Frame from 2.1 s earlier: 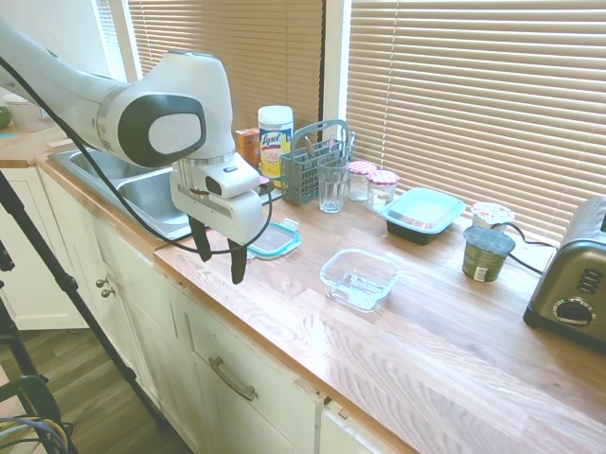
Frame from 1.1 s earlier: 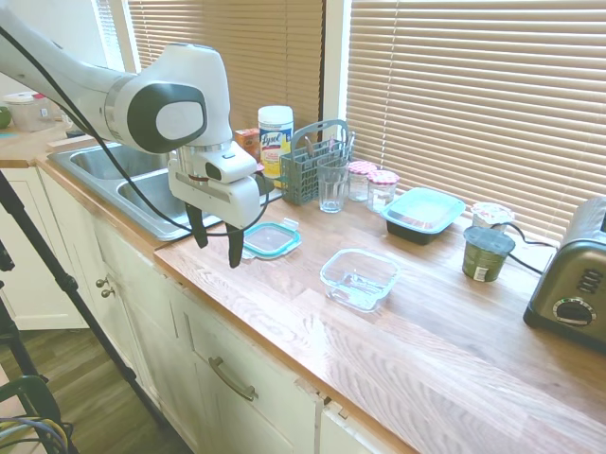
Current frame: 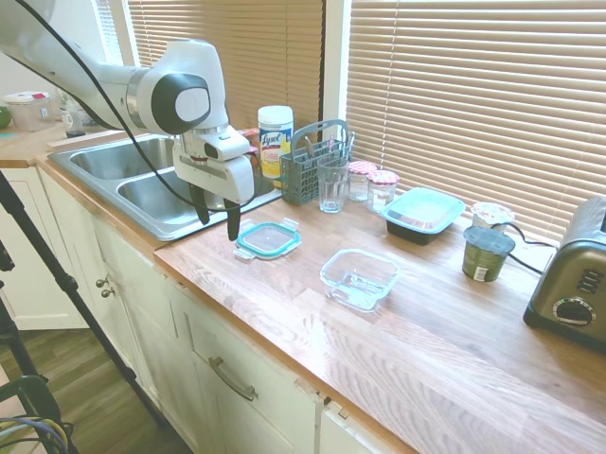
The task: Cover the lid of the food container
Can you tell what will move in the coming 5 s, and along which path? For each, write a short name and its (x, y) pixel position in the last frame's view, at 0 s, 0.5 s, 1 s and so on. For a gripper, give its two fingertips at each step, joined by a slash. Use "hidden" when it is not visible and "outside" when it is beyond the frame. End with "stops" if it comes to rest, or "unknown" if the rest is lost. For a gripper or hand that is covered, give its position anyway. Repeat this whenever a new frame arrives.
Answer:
gripper: (234, 234)/(209, 221) (241, 227)/(217, 215) (243, 227)/(220, 216) (244, 228)/(222, 217) (241, 221)/(220, 212) (248, 219)/(229, 211) (253, 219)/(234, 211) (262, 225)/(243, 217) (267, 231)/(248, 224) stops

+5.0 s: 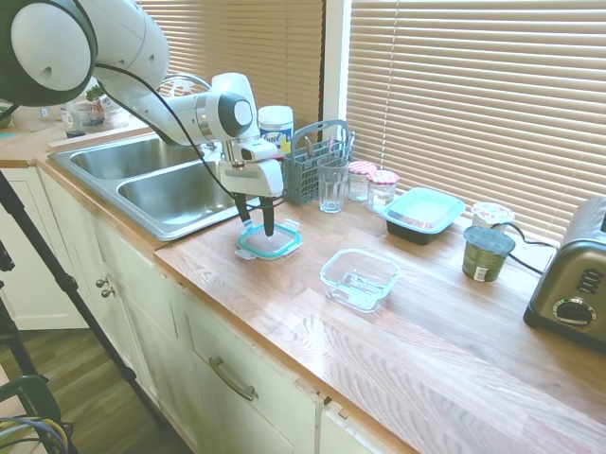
clear lid with teal rim: (269, 240) (272, 243) (274, 246) (271, 247) (275, 240) (279, 228) (282, 219) (293, 215) (308, 216) (325, 222) (328, 223)
gripper: (270, 231)/(250, 226) (265, 231)/(251, 228) (259, 232)/(254, 231) (258, 232)/(258, 232) (262, 217)/(262, 217) (270, 196)/(270, 196) (277, 186)/(277, 186) (290, 181)/(290, 181) (311, 183)/(311, 183) (327, 187)/(327, 187) (330, 186)/(330, 186)

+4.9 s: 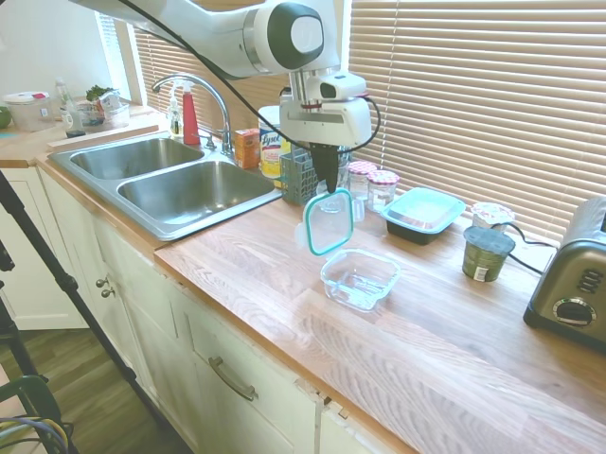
clear lid with teal rim: (329, 222) (322, 225) (316, 227) (311, 229) (310, 232) (314, 235) (321, 232) (326, 230) (325, 225) (321, 218) (319, 221)
gripper: (330, 186)/(330, 186) (329, 189)/(329, 189) (320, 201)/(320, 201) (308, 194)/(308, 194) (307, 195)/(307, 195) (319, 196)/(319, 196) (333, 201)/(333, 201) (331, 193)/(331, 193) (325, 185)/(325, 185) (320, 180)/(320, 180) (319, 184)/(319, 184)

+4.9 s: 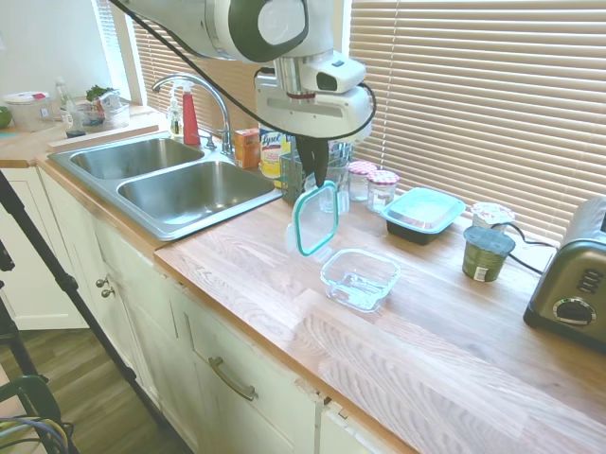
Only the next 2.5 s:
clear lid with teal rim: (316, 219) (327, 228) (339, 237) (352, 254) (354, 260) (356, 266)
gripper: (318, 181)/(318, 181) (333, 191)/(333, 191) (358, 212)/(358, 212) (386, 234)/(386, 234) (393, 259)/(393, 259) (392, 274)/(392, 274)

